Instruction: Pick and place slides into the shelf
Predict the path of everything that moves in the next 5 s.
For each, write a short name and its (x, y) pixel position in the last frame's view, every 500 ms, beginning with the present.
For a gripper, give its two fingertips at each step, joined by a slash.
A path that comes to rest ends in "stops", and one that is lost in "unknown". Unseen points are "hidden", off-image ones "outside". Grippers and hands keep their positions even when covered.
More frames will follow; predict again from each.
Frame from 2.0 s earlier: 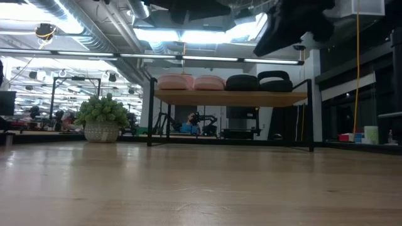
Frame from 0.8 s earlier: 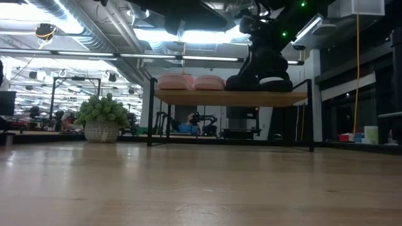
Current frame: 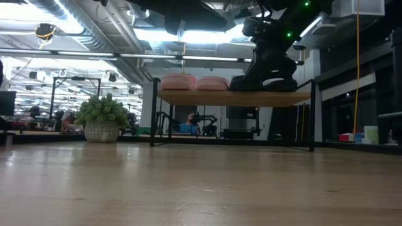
robot's right gripper: (245, 83)/(245, 83) (245, 82)/(245, 82) (242, 79)/(242, 79) (240, 79)/(240, 79) (239, 77)/(237, 72) (253, 49)/(253, 43) (282, 60)/(281, 58) (285, 66)/(284, 65) (289, 77)/(286, 74) (289, 87)/(286, 84) (284, 87)/(283, 86)

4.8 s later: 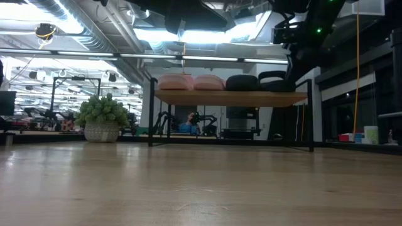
robot's right gripper: (286, 88)/(286, 87) (283, 87)/(283, 86) (282, 84)/(281, 84) (277, 66)/(276, 66) (279, 67)/(278, 67) (285, 69)/(284, 69) (286, 69)/(285, 70) (285, 83)/(283, 84) (286, 82)/(282, 83) (270, 57)/(270, 58) (281, 68)/(281, 68)

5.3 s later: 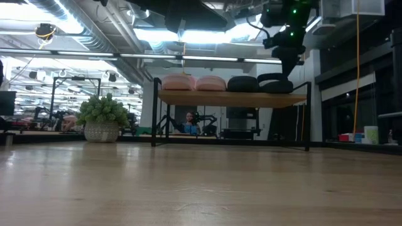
black slide sandal: (275, 83) (270, 84) (265, 83) (262, 84) (258, 84) stops
wooden shelf with black frame: (231, 110) (227, 110) (223, 109) (218, 109) (212, 109) stops
black slide sandal: (242, 84) (239, 84) (234, 84) (230, 84) (225, 83) stops
pink slide sandal: (211, 83) (207, 83) (202, 83) (197, 83) (192, 83) stops
pink slide sandal: (179, 83) (175, 83) (170, 82) (165, 82) (160, 82) stops
robot's left gripper: (226, 23)/(227, 25) (226, 23)/(227, 25) (226, 23)/(227, 25) (226, 23)/(227, 25) (226, 24)/(227, 25) (219, 34)/(219, 34) (199, 23)/(199, 23) (174, 27)/(174, 27) (138, 41)/(138, 41) (129, 57)/(129, 57) (127, 63)/(127, 63)
robot's right gripper: (285, 78)/(285, 78) (277, 84)/(277, 84) (272, 83)/(272, 83) (266, 82)/(266, 82) (268, 73)/(268, 73) (279, 34)/(279, 34) (283, 43)/(283, 43) (282, 36)/(282, 36) (280, 39)/(280, 39) (280, 30)/(280, 30) (278, 32)/(278, 32)

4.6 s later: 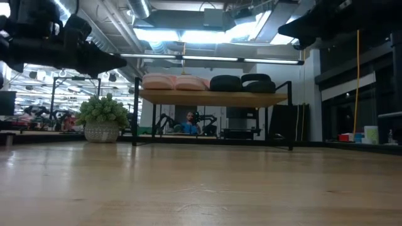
robot's left gripper: (127, 63)/(127, 63) (126, 67)/(126, 67) (119, 66)/(119, 66) (113, 65)/(113, 65) stops
robot's right gripper: (279, 30)/(279, 30) (278, 32)/(278, 32) (278, 32)/(278, 33) (278, 37)/(278, 37) (278, 43)/(278, 44) (289, 61)/(289, 61) (311, 60)/(308, 61) (344, 46)/(339, 47) (369, 26)/(363, 28) (366, 29)/(360, 31) (366, 29)/(360, 31)

